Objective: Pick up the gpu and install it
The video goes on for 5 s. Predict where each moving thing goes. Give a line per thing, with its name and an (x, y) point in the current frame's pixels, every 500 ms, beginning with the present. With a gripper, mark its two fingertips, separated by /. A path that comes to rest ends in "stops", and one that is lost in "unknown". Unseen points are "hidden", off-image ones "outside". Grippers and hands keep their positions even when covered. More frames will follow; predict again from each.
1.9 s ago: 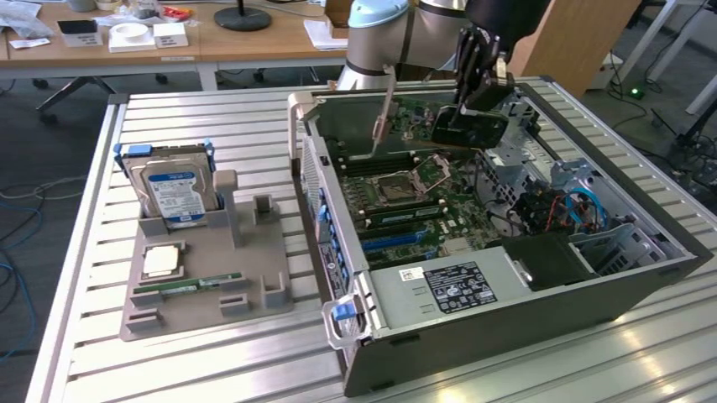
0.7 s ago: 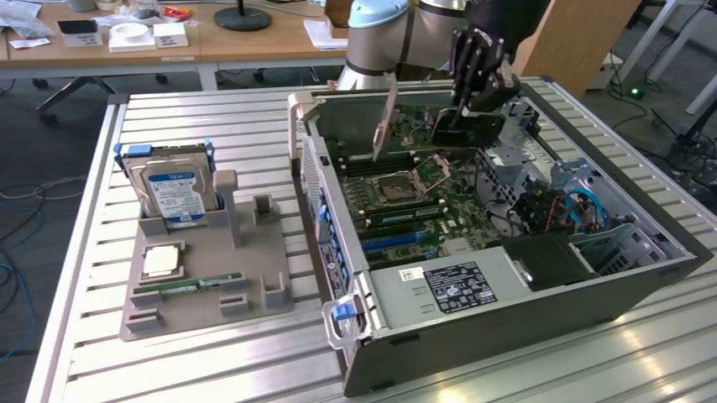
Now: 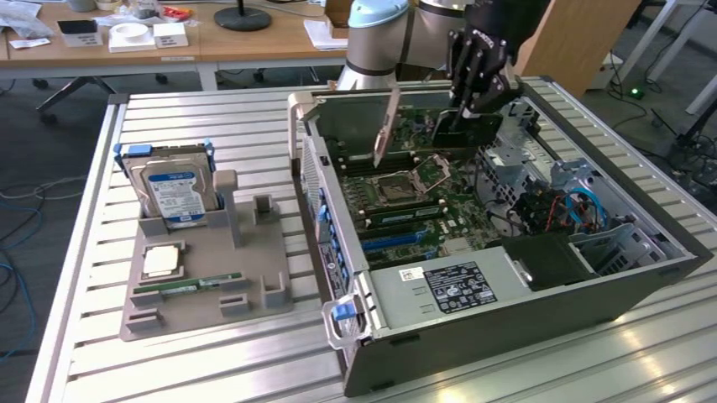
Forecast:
graphics card: (439, 128) (441, 130) (441, 131) (441, 132) (441, 135) (439, 140) (439, 141) (439, 141) (439, 142) (437, 145) (437, 148)
gripper: (452, 122)/(457, 131) (453, 123)/(459, 131) (455, 125)/(460, 133) (455, 126)/(460, 134) (454, 128)/(460, 136) (452, 133)/(458, 141) (452, 134)/(457, 143) (452, 135)/(457, 143) (452, 135)/(457, 143) (451, 138)/(456, 146) (449, 143)/(454, 151)

